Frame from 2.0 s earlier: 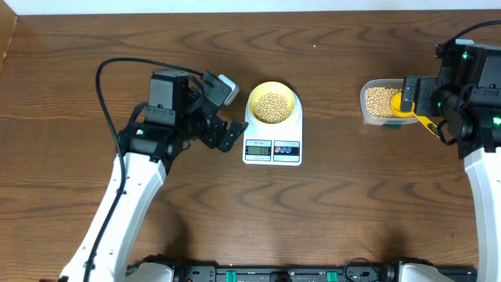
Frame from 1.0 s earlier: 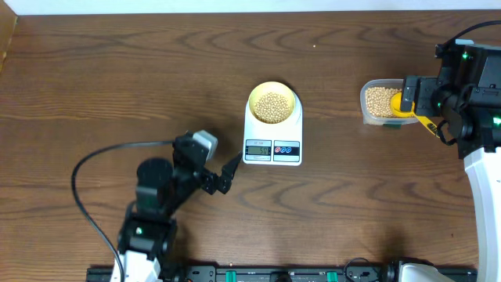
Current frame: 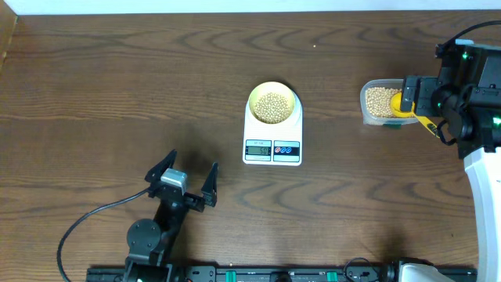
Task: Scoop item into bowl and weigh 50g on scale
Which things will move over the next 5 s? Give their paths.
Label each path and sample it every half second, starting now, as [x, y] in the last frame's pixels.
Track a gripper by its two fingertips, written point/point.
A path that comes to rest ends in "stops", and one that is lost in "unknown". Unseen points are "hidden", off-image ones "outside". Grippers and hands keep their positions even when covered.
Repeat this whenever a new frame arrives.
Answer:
robot's left gripper: [176, 151]/[215, 164] [172, 156]/[210, 166] [162, 157]/[201, 162] [154, 157]/[194, 160] stops
robot's right gripper: [405, 86]/[455, 87] [406, 86]/[455, 87] [406, 86]/[455, 87] [406, 86]/[455, 87] [406, 86]/[455, 87] [406, 86]/[455, 87] [406, 86]/[455, 87] [406, 86]/[455, 88] [417, 90]/[472, 92] [436, 93]/[493, 102] [433, 110]/[489, 115]

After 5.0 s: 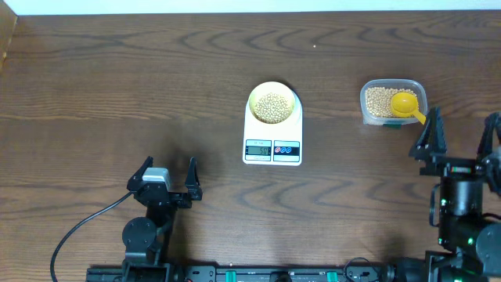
robot's right gripper: [433, 110]/[489, 115] [419, 143]/[473, 142] [405, 145]/[454, 145] [391, 150]/[433, 155] [369, 159]/[414, 155] [374, 158]/[419, 156] [381, 156]/[426, 157] stops

